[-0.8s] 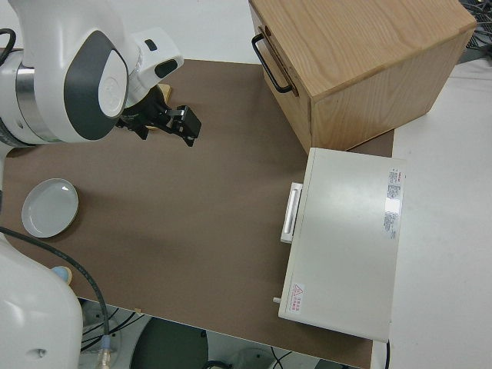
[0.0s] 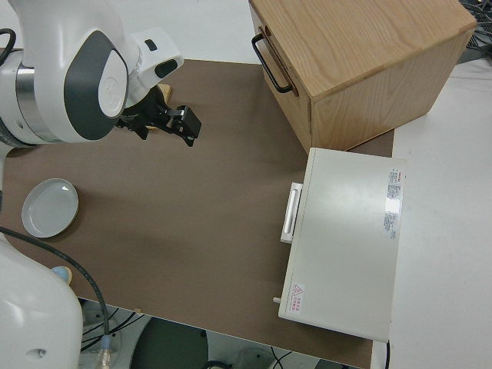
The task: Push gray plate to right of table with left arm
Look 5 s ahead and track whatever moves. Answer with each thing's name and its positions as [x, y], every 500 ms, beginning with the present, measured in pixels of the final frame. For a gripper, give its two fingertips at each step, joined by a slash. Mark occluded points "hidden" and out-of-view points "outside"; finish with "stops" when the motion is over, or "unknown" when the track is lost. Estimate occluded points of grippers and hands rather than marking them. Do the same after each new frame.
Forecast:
left gripper: outside outside outside outside outside [5, 175]/[7, 171] [17, 192]/[19, 187] [24, 208]/[27, 204] [28, 214]/[30, 209] [30, 215]/[32, 210] [32, 216]/[34, 211]

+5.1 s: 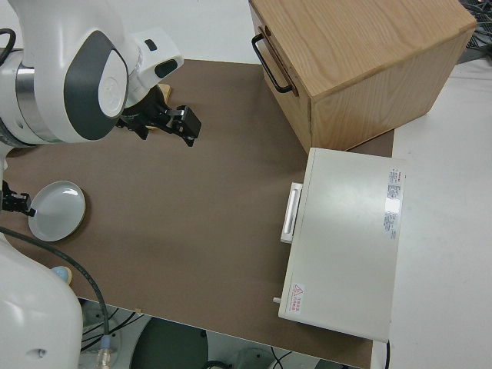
gray plate: [57, 211] [74, 214] [92, 218] [111, 223] [129, 228] [142, 232] [154, 235] [156, 235] stops
left gripper: [32, 216]/[35, 211] [49, 219]/[51, 214] [66, 223]/[69, 218] [84, 227]/[86, 222] [101, 231]/[104, 227] [114, 235]/[117, 230] [126, 238]/[128, 233] [128, 233]/[130, 228] [130, 228]/[132, 224] [110, 214]/[112, 209] [65, 187]/[68, 182]

